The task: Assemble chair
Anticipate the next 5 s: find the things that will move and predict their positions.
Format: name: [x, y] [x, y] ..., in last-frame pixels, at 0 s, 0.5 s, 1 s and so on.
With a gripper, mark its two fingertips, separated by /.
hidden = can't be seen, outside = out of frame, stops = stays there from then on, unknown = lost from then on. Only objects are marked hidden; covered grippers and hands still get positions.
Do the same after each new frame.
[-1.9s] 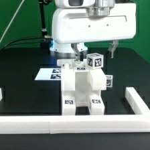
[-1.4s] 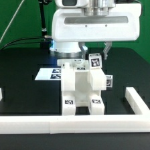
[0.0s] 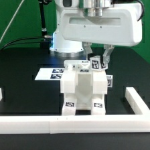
white chair body: [84, 88] [85, 88] [85, 88] [85, 88] [85, 88] [85, 88] [86, 89] [86, 90] [88, 89] [90, 88] [88, 88]
white tagged cube nut: [98, 63] [99, 63] [100, 64] [100, 64] [100, 64] [100, 64] [100, 65] [101, 66] [102, 66] [104, 66] [102, 66]
gripper: [92, 61]/[102, 63] [94, 61]/[102, 63] [90, 59]/[108, 63] [89, 60]/[116, 61] [86, 66]/[113, 65] [94, 66]/[106, 66] [95, 65]/[106, 66] [95, 68]/[106, 70] [100, 70]/[108, 72] [103, 70]/[109, 72] [101, 70]/[105, 73]

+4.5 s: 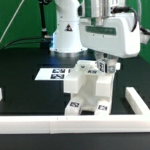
white chair body: [90, 88] [88, 88] [89, 88] [89, 88] [89, 88] [89, 88] [89, 88] [86, 89] [83, 90] stops
white tagged cube nut: [104, 66] [102, 66] [105, 67] [105, 66] [106, 66] [106, 66] [107, 66] [101, 67] [97, 66] [98, 66] [99, 66]
gripper: [103, 70]/[109, 72] [101, 70]/[105, 73] [103, 70]/[106, 73] [103, 69]/[107, 74] [98, 68]/[117, 74] [95, 68]/[121, 70] [98, 69]/[116, 69] [97, 69]/[108, 70] [93, 68]/[102, 70] [96, 67]/[102, 71] [99, 67]/[101, 71]

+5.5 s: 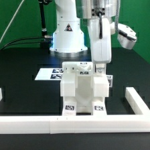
white chair body: [84, 90] [84, 90] [84, 90] [85, 90] [87, 90] [86, 90] [86, 89] [88, 88] [89, 87] [88, 88] [88, 89]
white tagged cube nut: [100, 66] [100, 66] [100, 66] [100, 66] [101, 66] [101, 66] [102, 66] [104, 66] stops
gripper: [99, 67]/[100, 71] [100, 64]/[105, 74] [95, 62]/[114, 69] [86, 67]/[114, 68] [92, 68]/[106, 69] [92, 68]/[102, 70] [92, 67]/[98, 70] [94, 66]/[94, 69] [99, 64]/[96, 68] [97, 64]/[95, 68] [97, 64]/[95, 68]

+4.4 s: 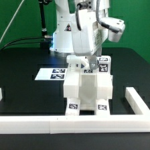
gripper: [97, 64]/[95, 68] [97, 65]/[95, 68] [98, 64]/[94, 71] [98, 64]/[94, 72] [102, 59]/[115, 66] [96, 63]/[121, 67] [95, 67]/[123, 69] [103, 68]/[114, 69] [103, 68]/[113, 70] [99, 67]/[117, 71] [97, 64]/[121, 67]

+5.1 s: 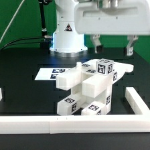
gripper: [100, 57]/[124, 59] [102, 54]/[126, 56] [111, 44]/[133, 44] [115, 44]/[137, 45] [117, 49]/[137, 51] [107, 62]/[128, 62] [108, 67]/[128, 68] [100, 71]/[120, 73] [99, 75]/[119, 78] [100, 77]/[117, 80] [104, 78]/[113, 79]

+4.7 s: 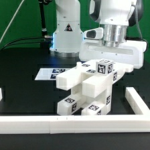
white tagged cube nut: hidden hidden hidden [118, 57] [90, 50] [90, 51] [81, 52] [80, 54] [80, 55] [79, 57] [79, 59]
gripper: [102, 78]/[114, 79] [104, 78]/[113, 79] [110, 75]/[119, 77] [118, 48]/[127, 48] [85, 47]/[96, 47] [84, 48]/[95, 47] [75, 48]/[86, 48] [73, 51]/[85, 52] [73, 52]/[84, 53] [73, 54]/[84, 54] [73, 56]/[84, 56]

